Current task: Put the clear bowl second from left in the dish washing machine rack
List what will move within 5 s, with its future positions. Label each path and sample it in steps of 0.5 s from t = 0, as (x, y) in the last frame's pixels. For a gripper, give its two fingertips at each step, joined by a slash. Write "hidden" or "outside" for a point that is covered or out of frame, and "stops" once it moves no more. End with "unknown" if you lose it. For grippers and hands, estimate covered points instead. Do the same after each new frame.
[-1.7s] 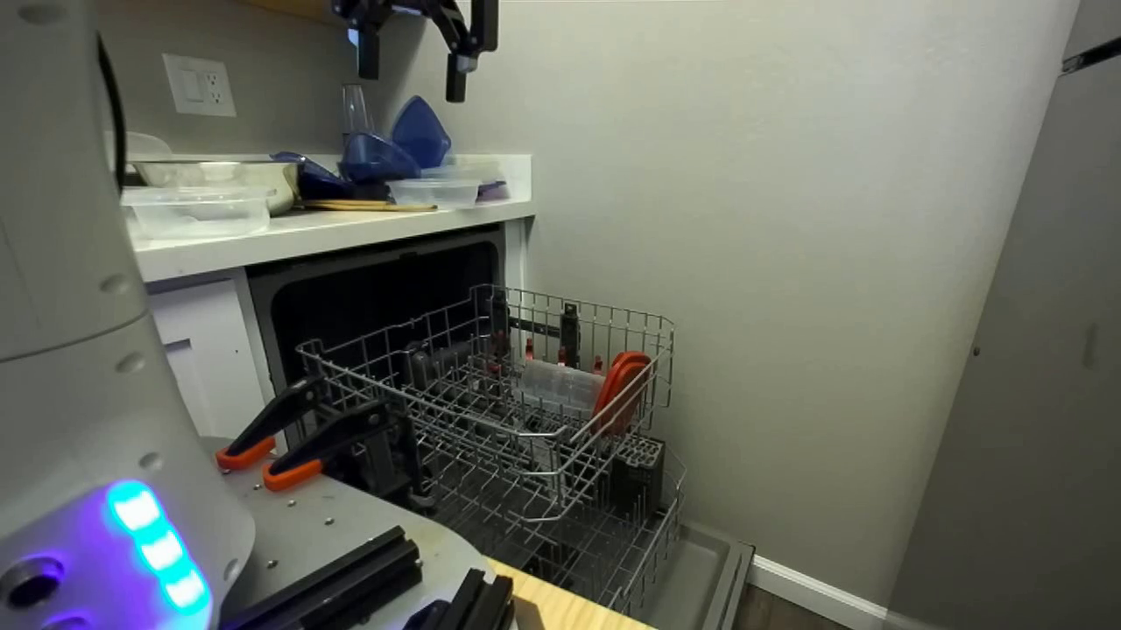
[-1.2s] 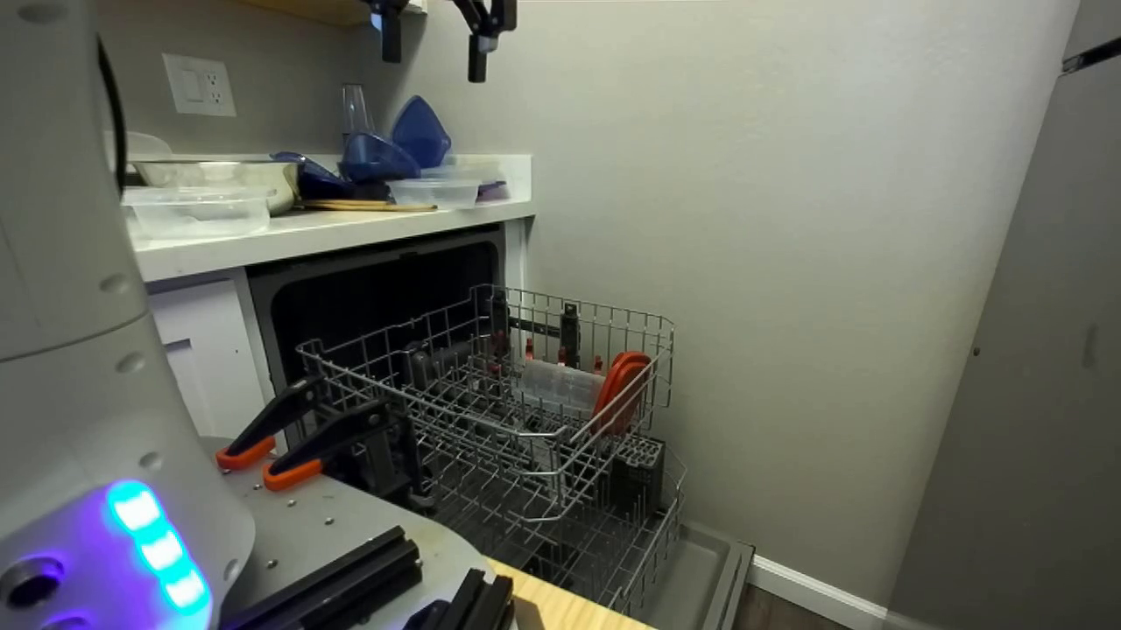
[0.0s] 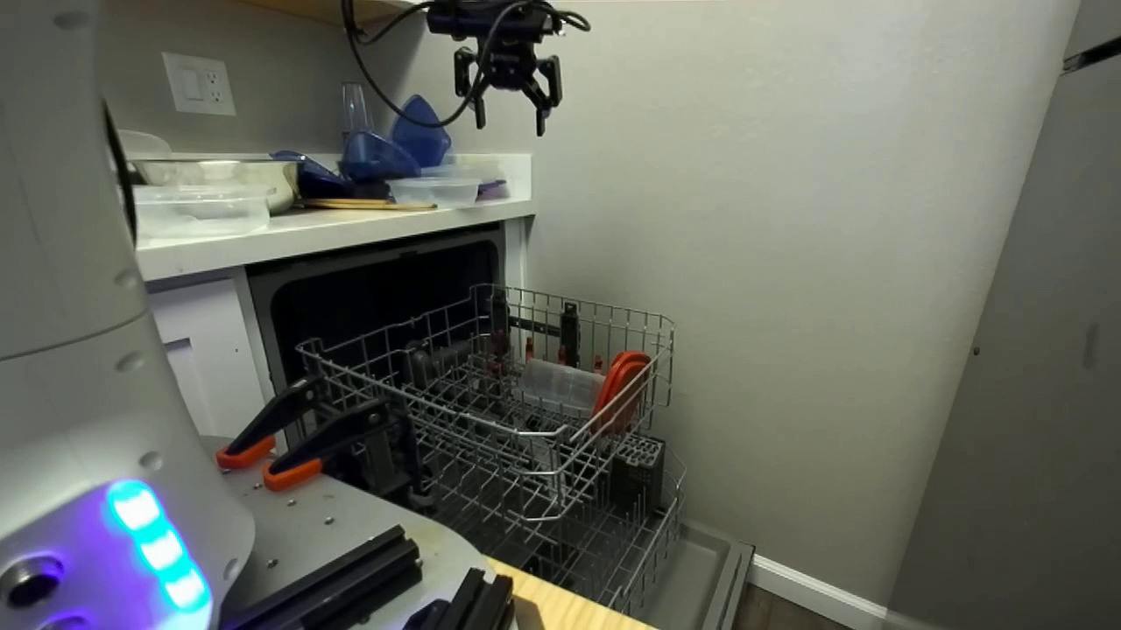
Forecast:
gripper: (537, 135)/(483, 129) (506, 132)/(457, 114) (512, 159)/(470, 132) (496, 178)/(461, 146) (481, 181)/(454, 144) (471, 184)/(451, 143) (468, 190)/(453, 148) (466, 193)/(456, 150) (463, 191)/(459, 147) (453, 192)/(452, 149) (451, 184)/(453, 142)

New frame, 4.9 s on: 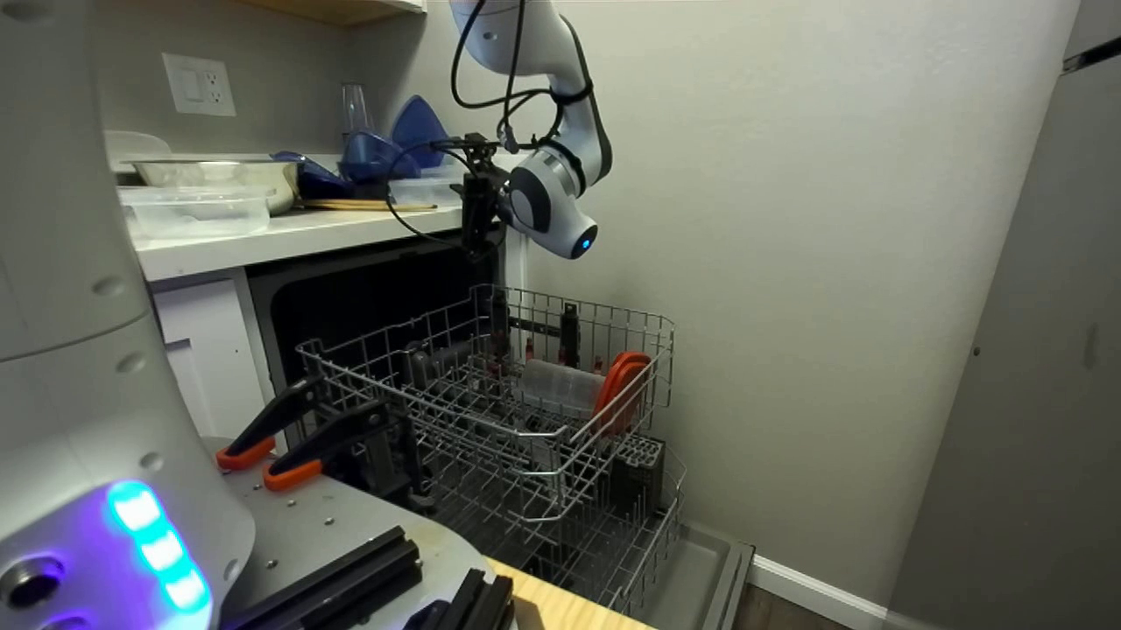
clear plastic bowl: (431, 193) (431, 190) (430, 183) (430, 177) (433, 169) (433, 152) (435, 138) (454, 133) (473, 130) (485, 134) (487, 140)
blue plastic bowl: (377, 157) (377, 156) (376, 158) (374, 165) (374, 171) (377, 175) stops
gripper: (451, 185)/(452, 143) (449, 182)/(453, 144) (446, 167)/(448, 148) (449, 155)/(449, 153) (456, 144)/(456, 143) (466, 120)/(466, 119) (451, 106)/(451, 105) (462, 102)/(462, 101) (483, 99)/(483, 98) (496, 110)/(495, 109) (504, 109)/(503, 108)

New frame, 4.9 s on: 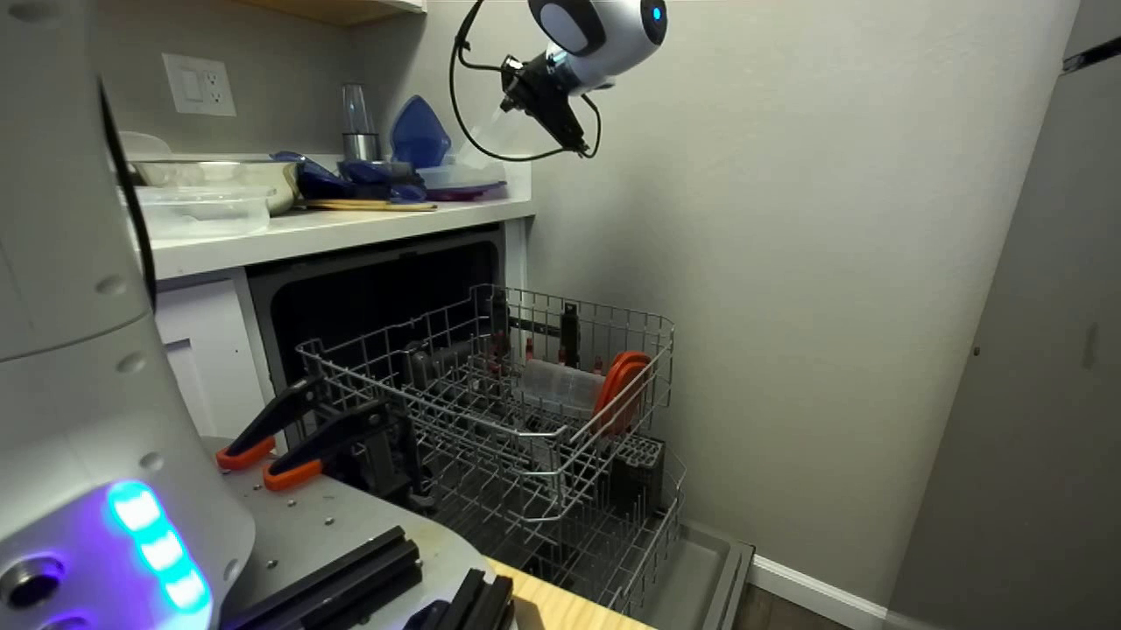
clear plastic bowl: (485, 138) (498, 151) (511, 163) (520, 177) (519, 199) (509, 221) (499, 250) (502, 269) (512, 267) (515, 272) (509, 287)
gripper: (503, 108)/(502, 108) (509, 123)/(508, 122) (519, 118)/(518, 118) (531, 122)/(530, 122) (523, 147)/(522, 147) (510, 170)/(509, 171) (497, 201)/(496, 201) (497, 218)/(496, 218) (509, 216)/(509, 217) (509, 224)/(508, 225) (502, 241)/(501, 242)

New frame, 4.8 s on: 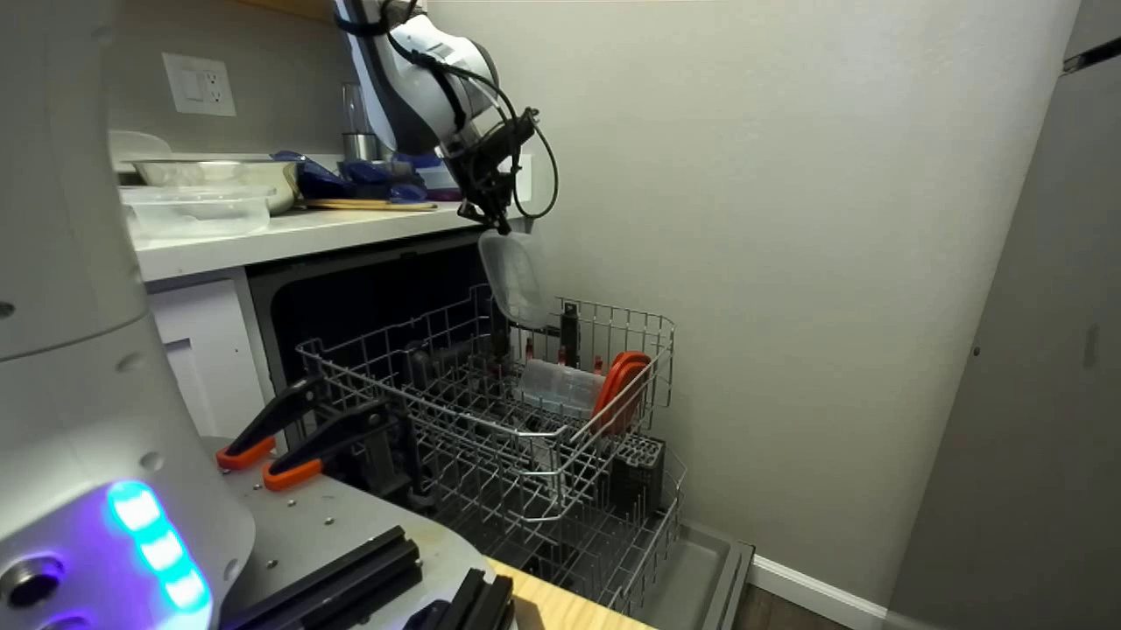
clear plastic bowl: (513, 278) (503, 301) (492, 317) (498, 321) (498, 330) (490, 337) (476, 343) (478, 378) stops
gripper: (505, 234)/(504, 234) (494, 256)/(493, 256) (481, 275)/(480, 276) (491, 280)/(491, 280) (497, 283)/(497, 284) (474, 297)/(473, 298) (440, 320)/(440, 321) (401, 384)/(400, 384) (410, 376)/(391, 388) (420, 365)/(393, 384) (439, 341)/(394, 366)

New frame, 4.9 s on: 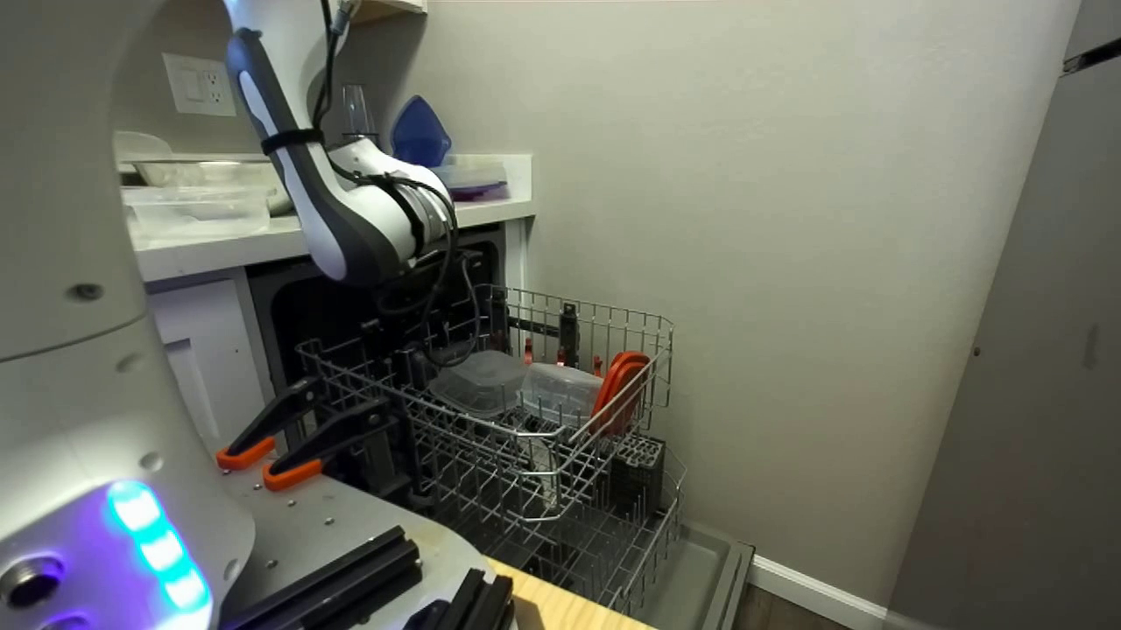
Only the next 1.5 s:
gripper: (441, 344)/(399, 371) (427, 338)/(374, 355) (411, 338)/(351, 347) (436, 307)/(379, 316)

